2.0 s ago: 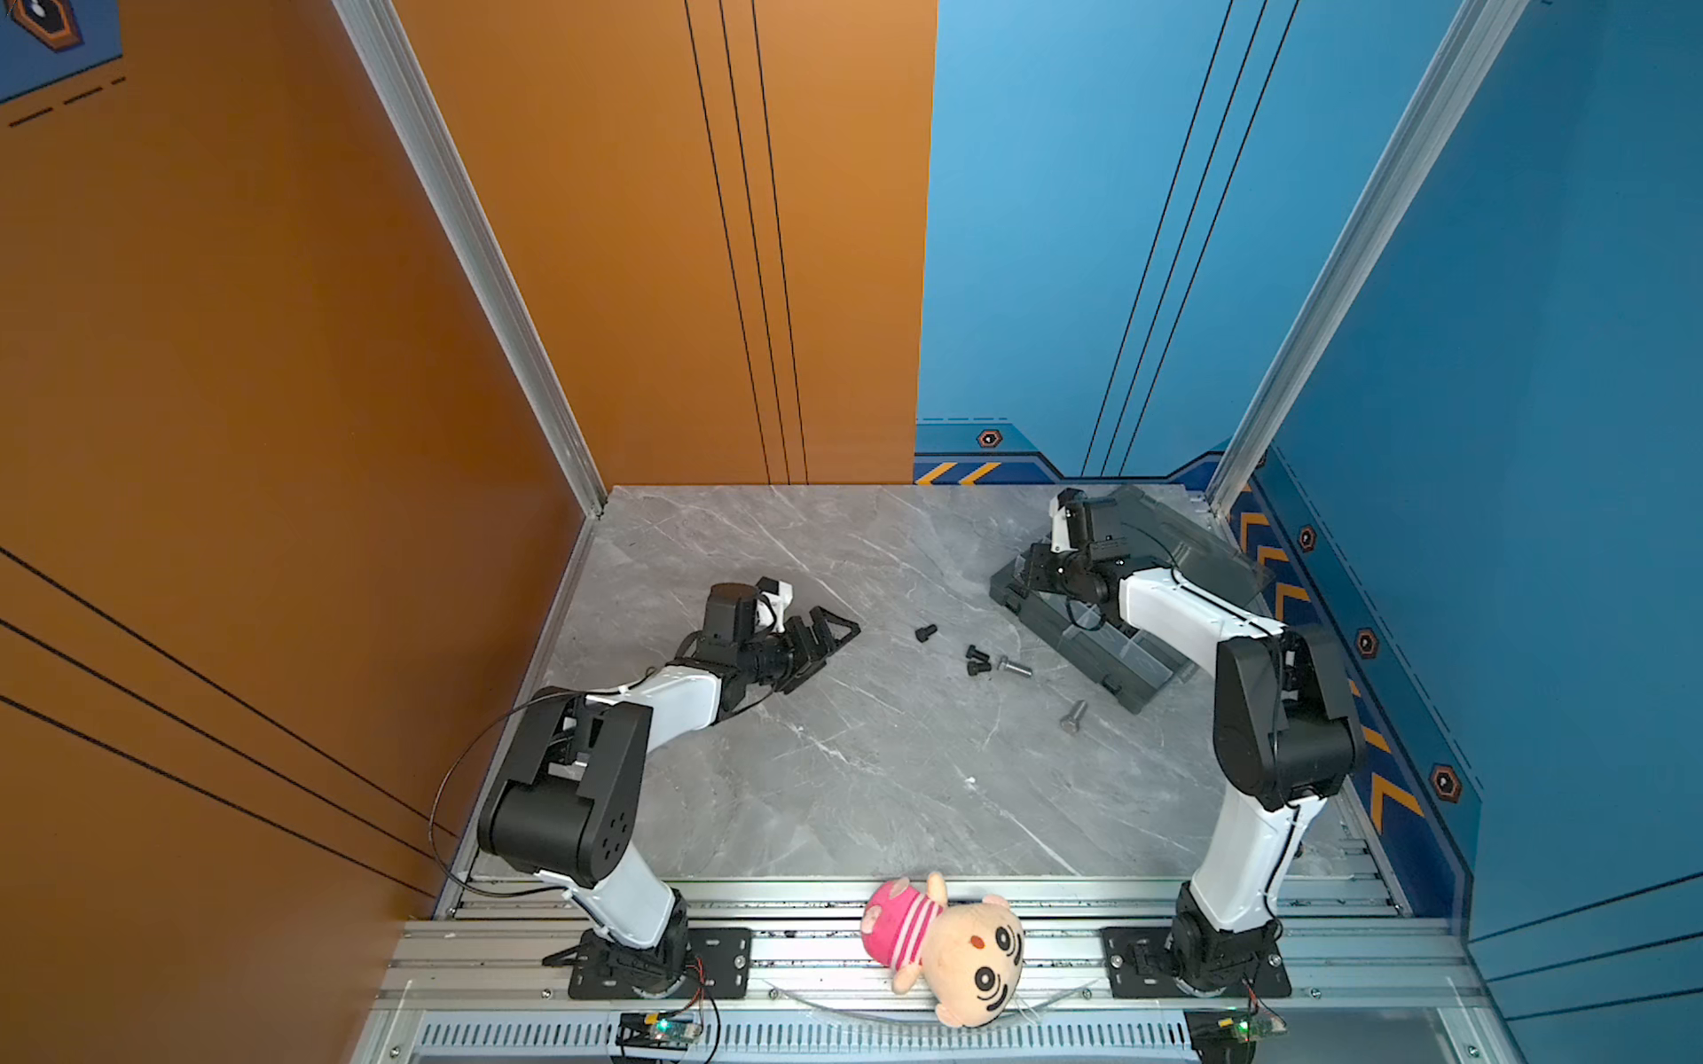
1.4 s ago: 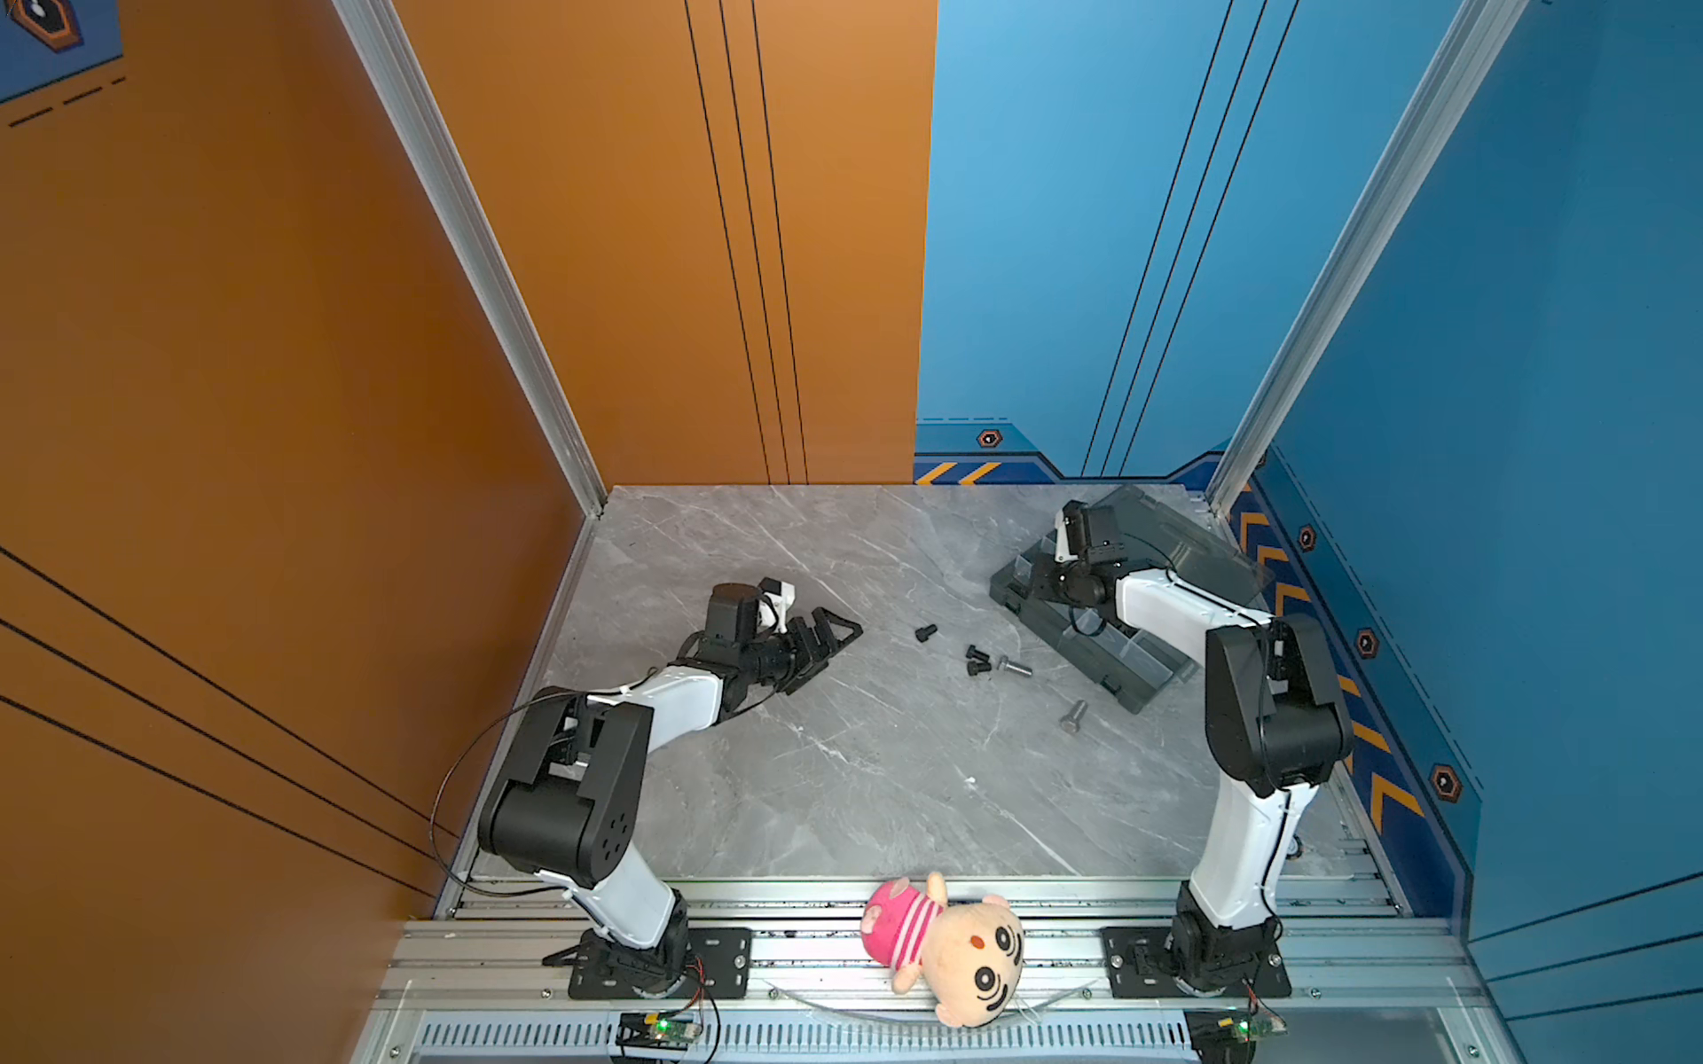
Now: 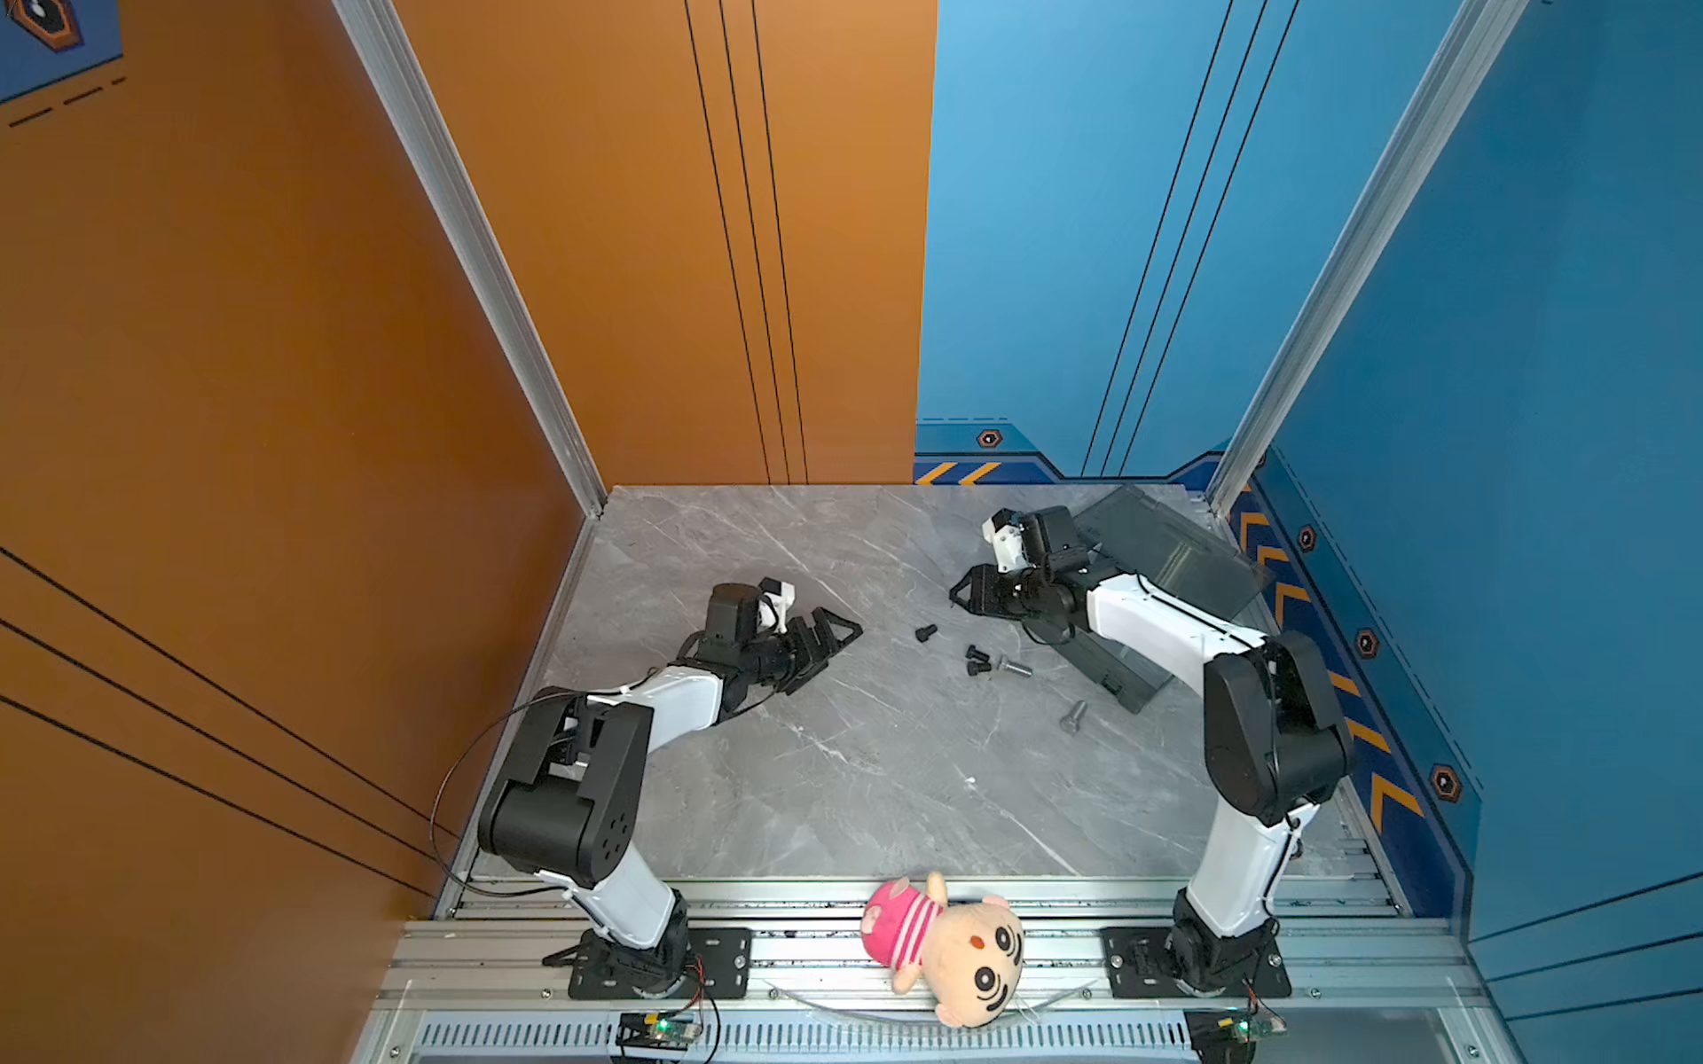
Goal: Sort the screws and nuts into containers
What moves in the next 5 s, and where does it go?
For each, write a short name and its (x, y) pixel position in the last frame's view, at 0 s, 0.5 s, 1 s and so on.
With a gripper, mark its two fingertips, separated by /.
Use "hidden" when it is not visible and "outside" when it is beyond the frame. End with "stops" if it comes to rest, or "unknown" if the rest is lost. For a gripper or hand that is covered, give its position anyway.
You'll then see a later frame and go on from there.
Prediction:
robot's right gripper: (951, 596)/(971, 599) (932, 616)/(954, 623) (921, 617)/(943, 629) (920, 630)/(943, 645) (919, 628)/(941, 642) (928, 634)/(939, 640) (932, 632)/(942, 637) (988, 574)/(998, 577) (1037, 582)/(1048, 584) (1043, 596)/(1054, 598) (1041, 592)/(1063, 595)

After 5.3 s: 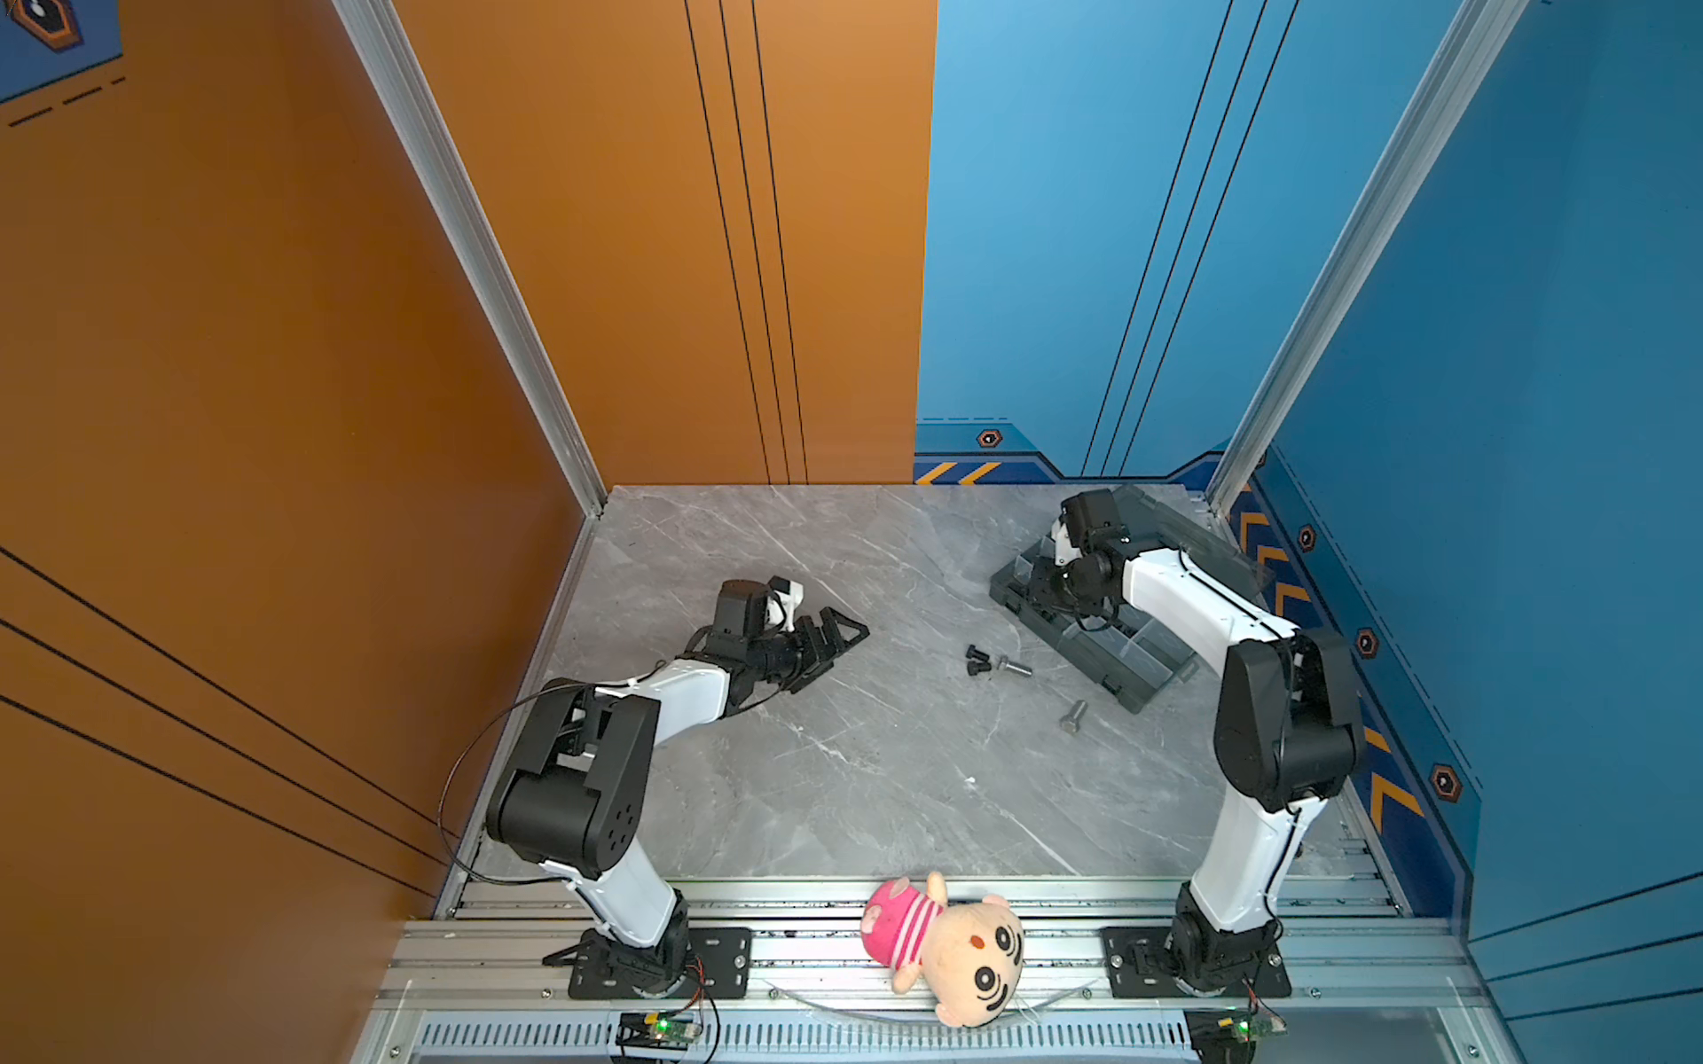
robot's right gripper: (1025, 596)/(1048, 602) (970, 621)/(993, 620) (982, 645)/(1002, 635) (982, 658)/(999, 645) (975, 666)/(990, 653) (969, 666)/(983, 655) (971, 663)/(975, 660) (981, 640)/(985, 639) (1035, 594)/(1039, 594) (1055, 600)/(1060, 600) (1055, 614)/(1062, 613)

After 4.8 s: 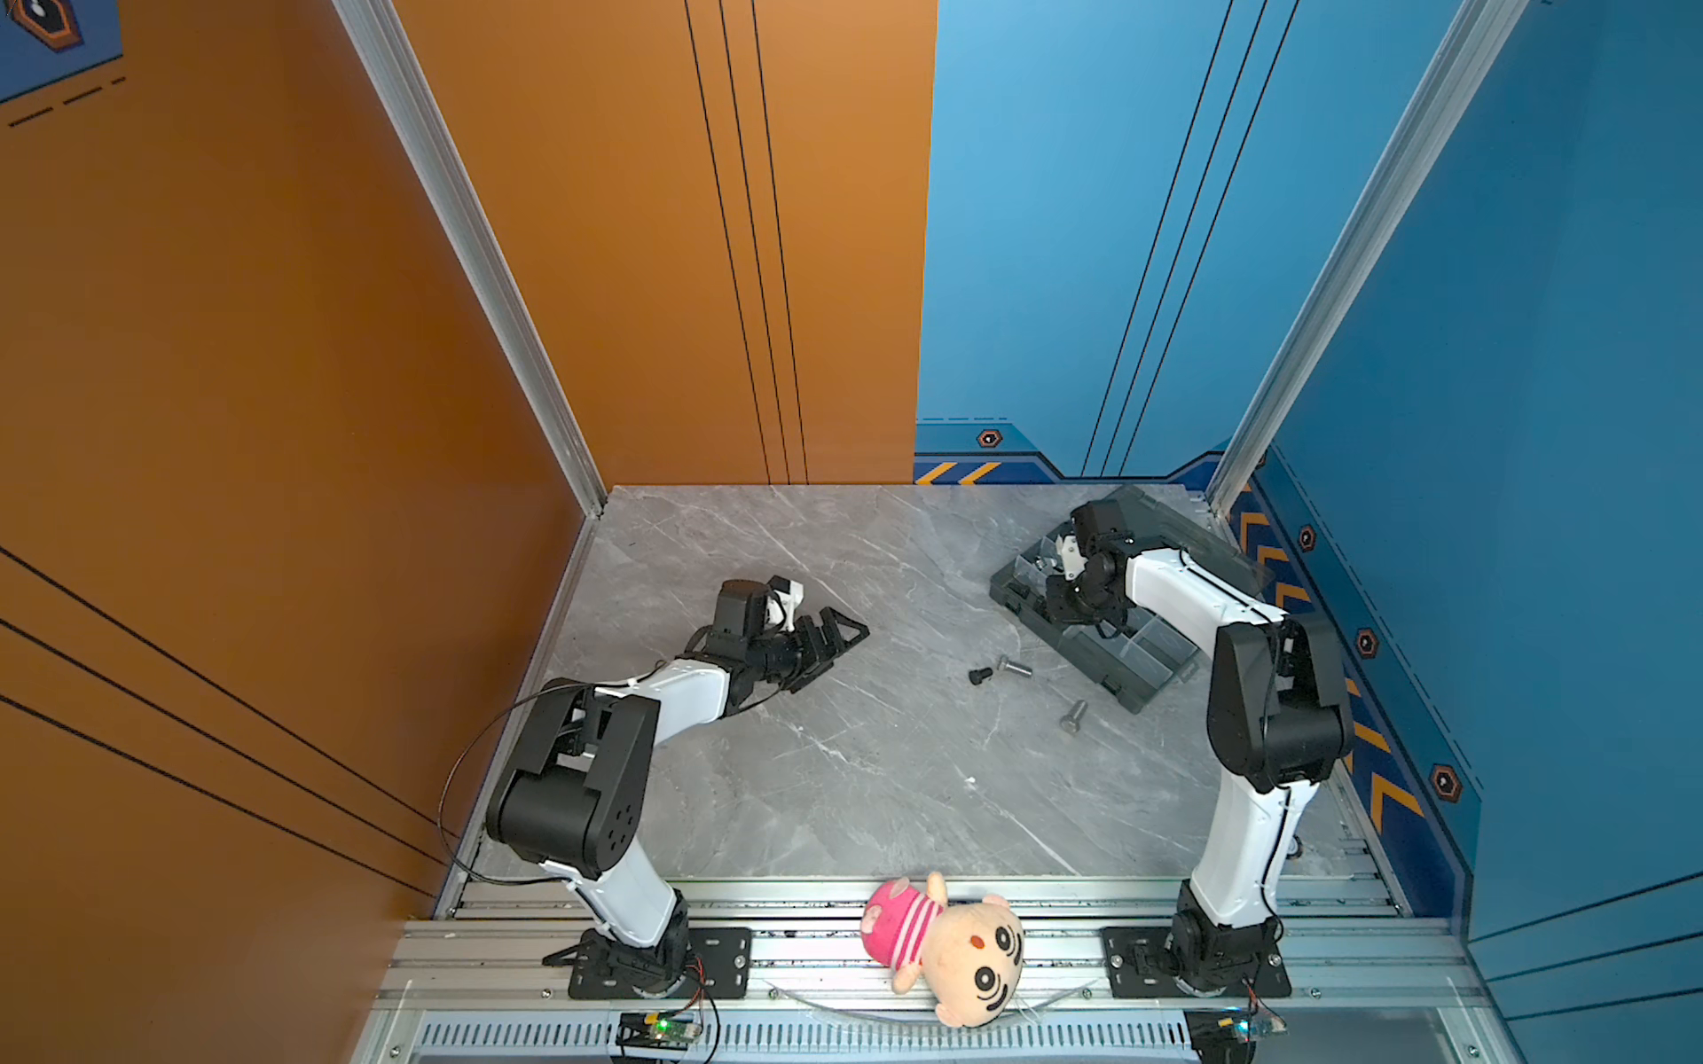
robot's right gripper: (1058, 614)/(1063, 614) (1052, 611)/(1066, 610) (1040, 604)/(1062, 606) (1013, 627)/(1037, 632) (996, 640)/(1016, 632) (976, 663)/(987, 647) (975, 685)/(981, 669) (974, 685)/(979, 669) (974, 683)/(978, 673) (982, 663)/(988, 655) (1035, 576)/(1044, 571)

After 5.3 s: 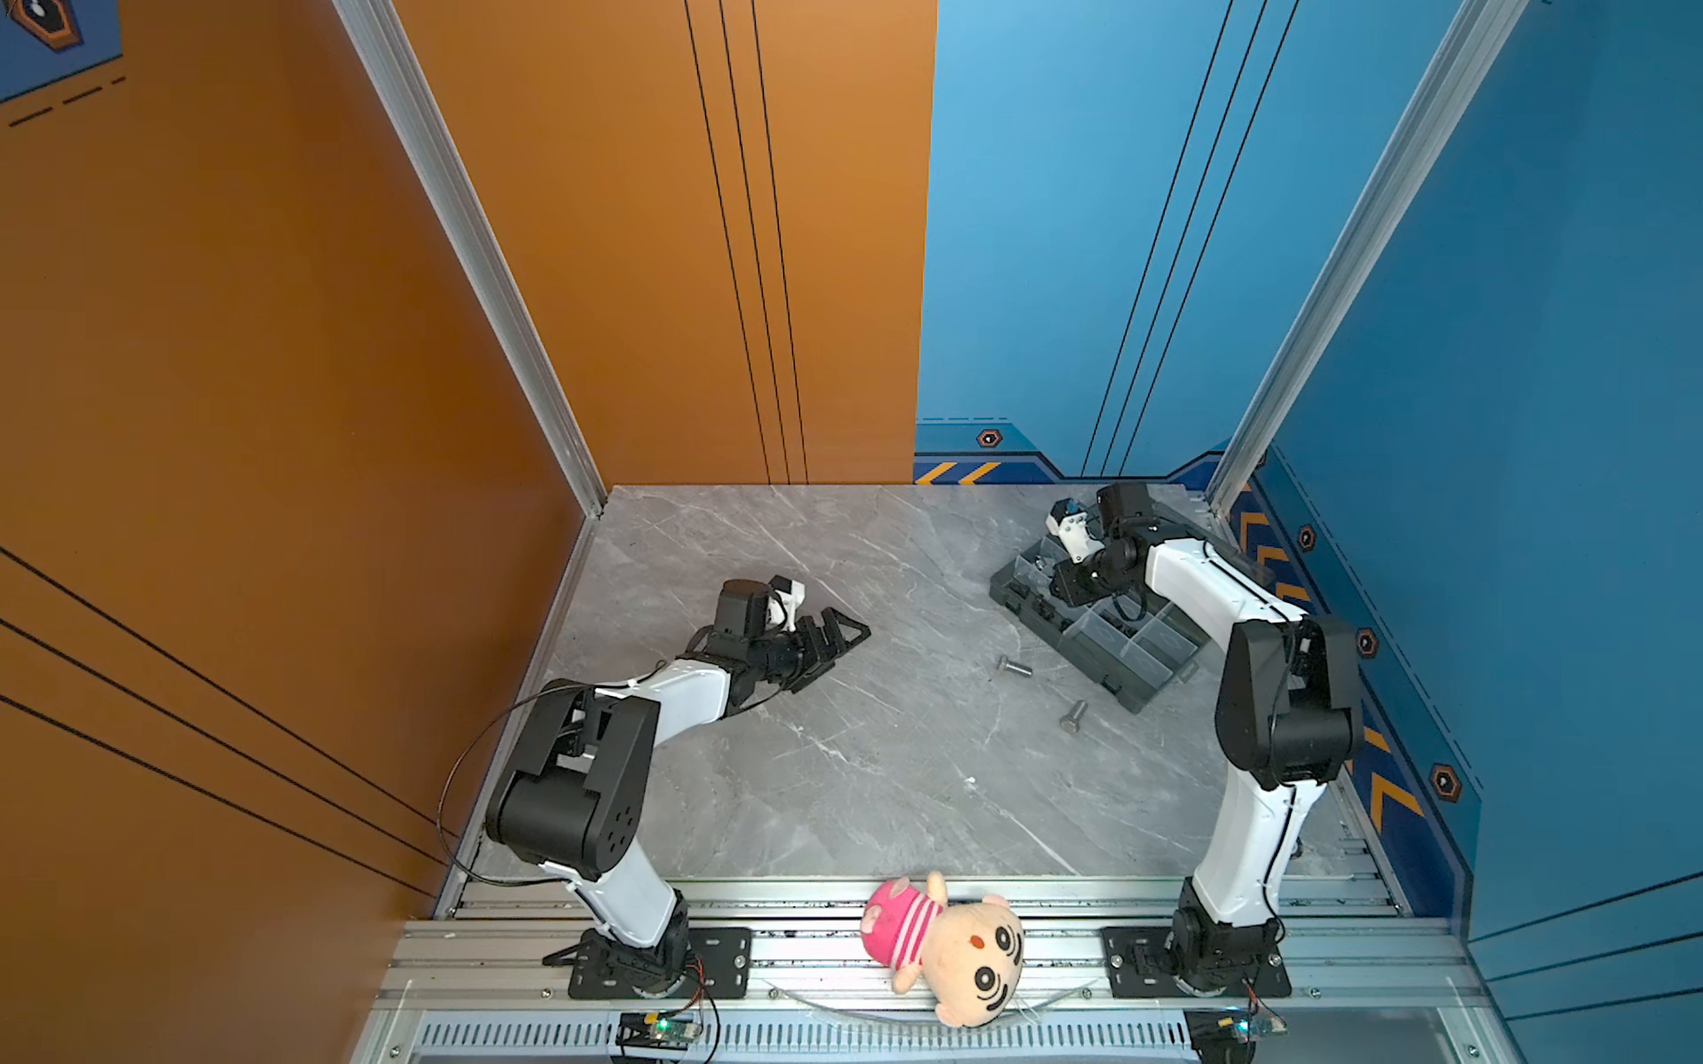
robot's right gripper: (1053, 589)/(1063, 586) (1051, 602)/(1062, 598) (1043, 605)/(1056, 601) (1038, 595)/(1055, 588) (1007, 622)/(1020, 608) (998, 665)/(1009, 650) (1007, 679)/(1018, 664) (1011, 680)/(1018, 670) (1014, 675)/(1017, 672) (1079, 630)/(1083, 630) (1131, 657)/(1136, 658)

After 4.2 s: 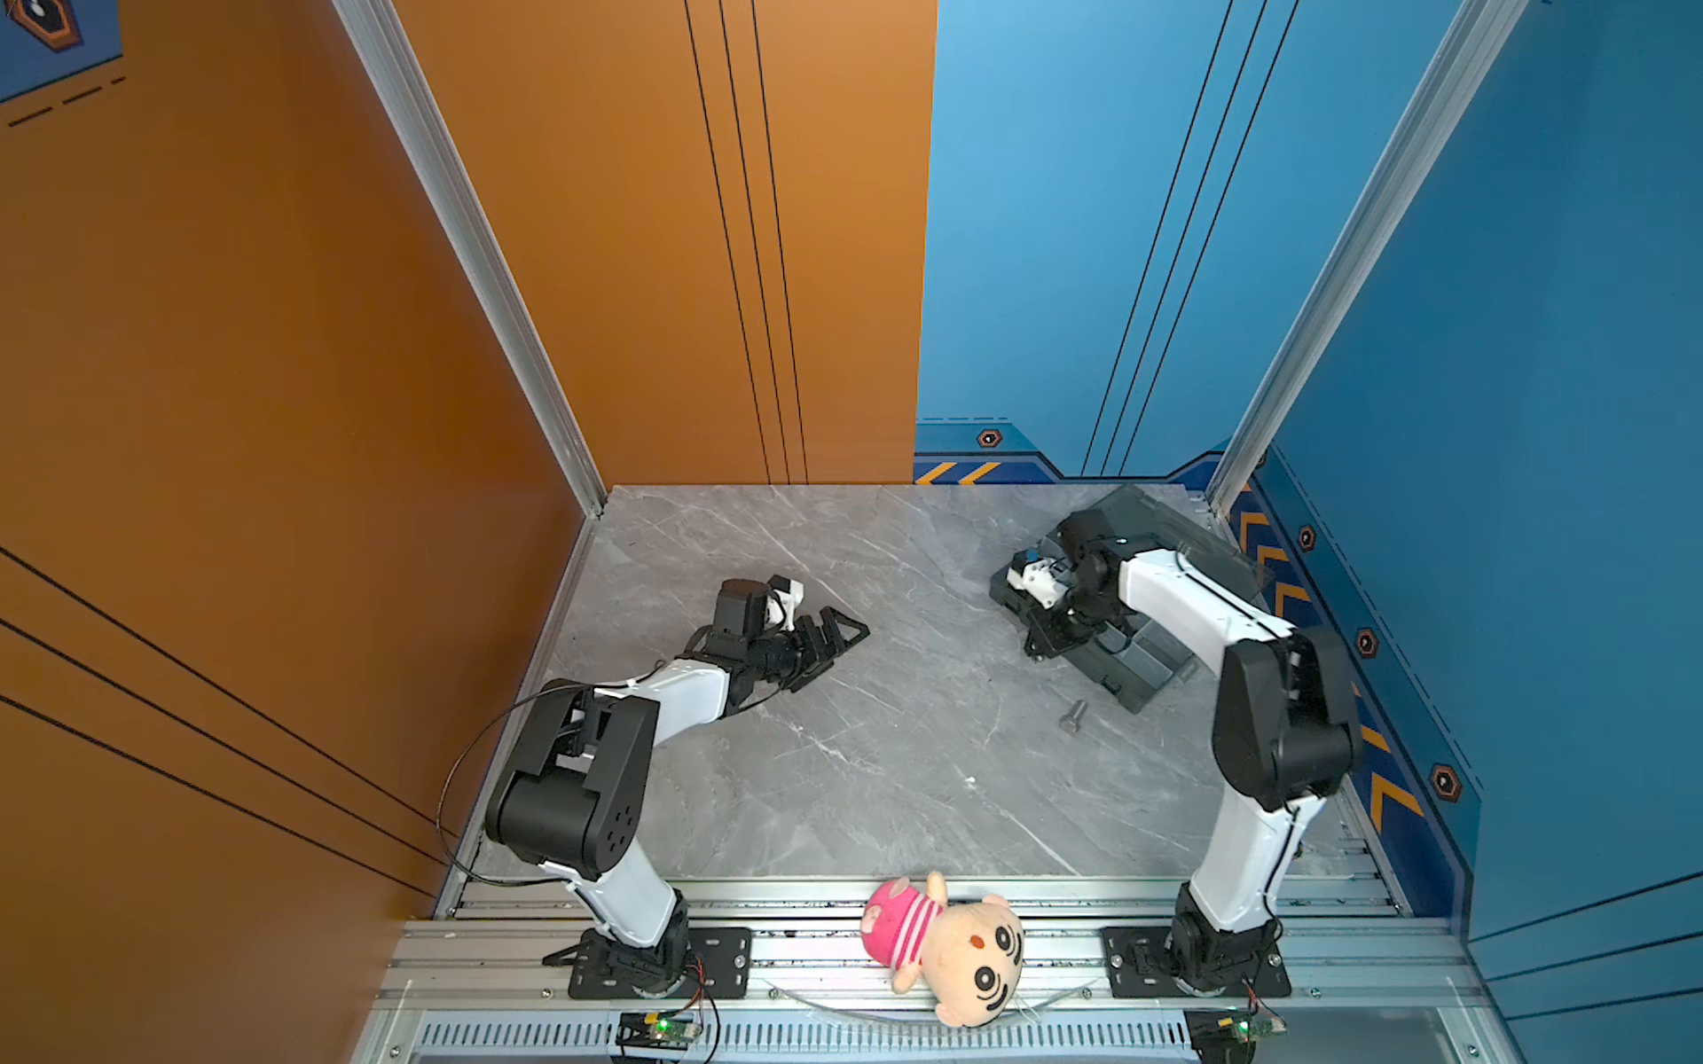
robot's right gripper: (1029, 651)/(1033, 649) (1112, 650)/(1117, 650) (1135, 659)/(1139, 660) (1126, 659)/(1131, 659) (1119, 649)/(1124, 648) (1108, 663)/(1120, 659) (1111, 646)/(1130, 642) (1088, 662)/(1118, 672) (1084, 689)/(1113, 712) (1065, 698)/(1091, 722) (1059, 707)/(1084, 730)

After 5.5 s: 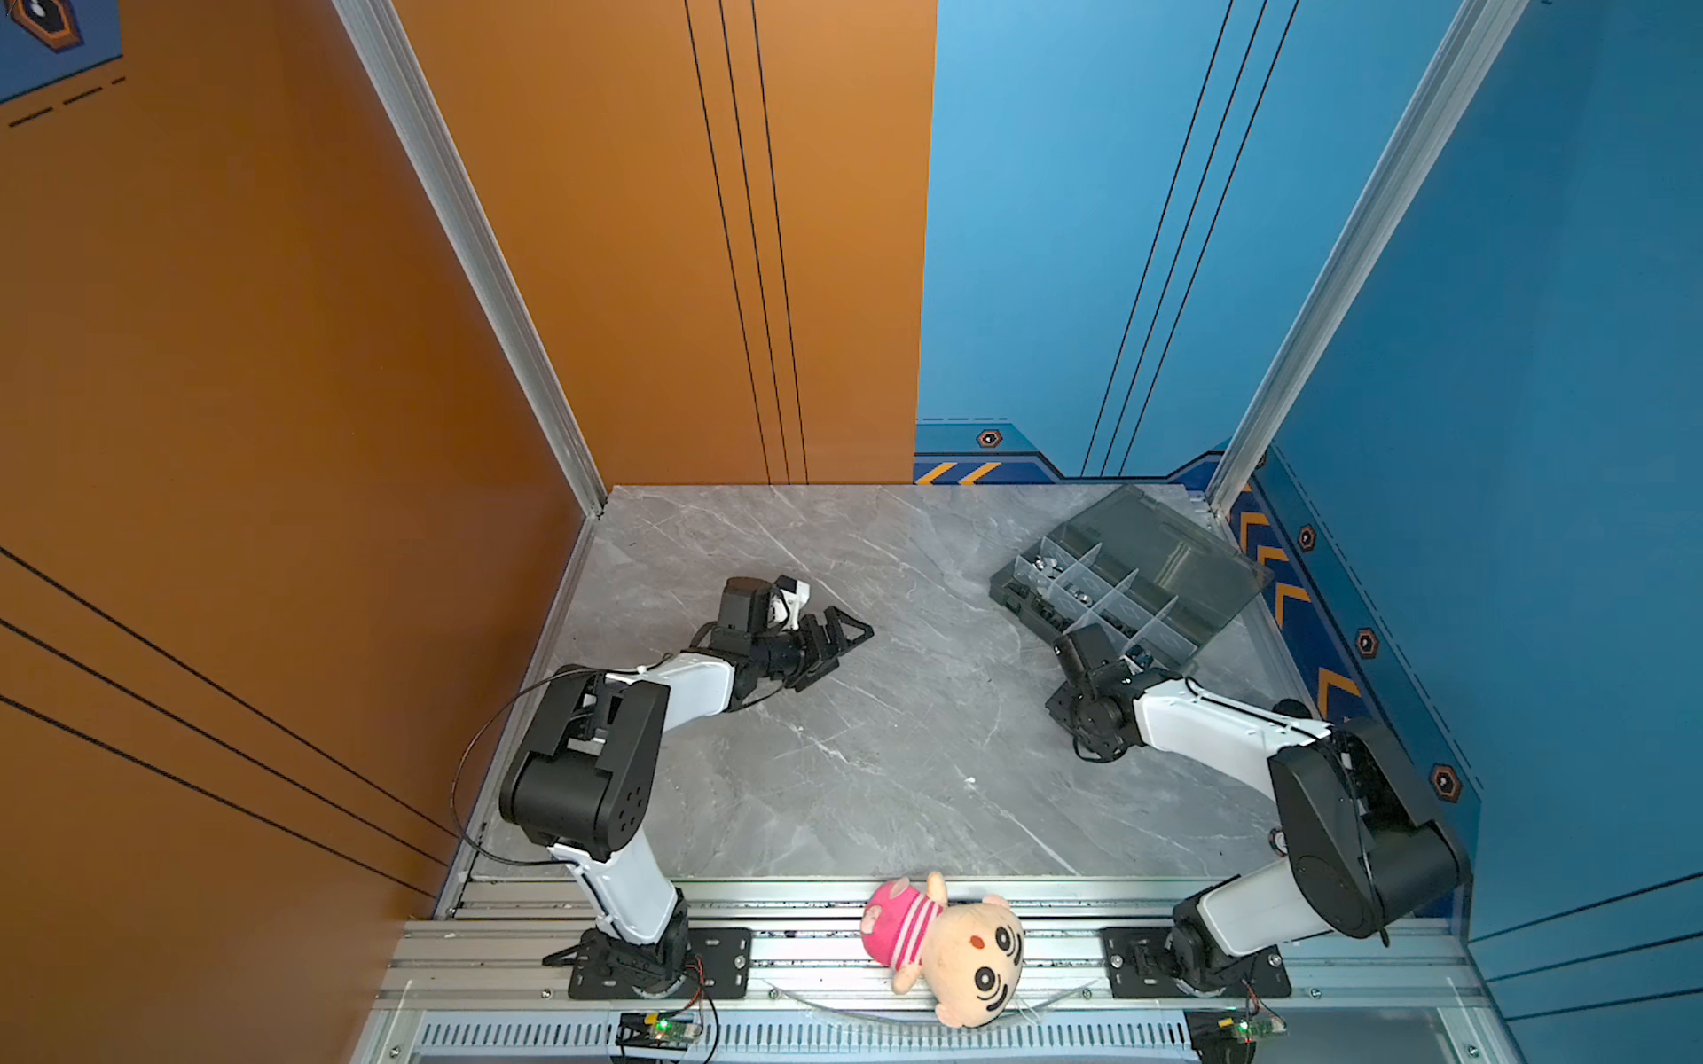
robot's right gripper: (1066, 714)/(1081, 727) (1072, 716)/(1081, 725) (1075, 718)/(1081, 723) (1070, 716)/(1080, 725) (1070, 711)/(1078, 719) (1069, 710)/(1076, 715) (1077, 710)/(1084, 715) (1094, 631)/(1102, 633) (1111, 626)/(1118, 624) (1119, 634)/(1126, 631) (1121, 648)/(1127, 645)

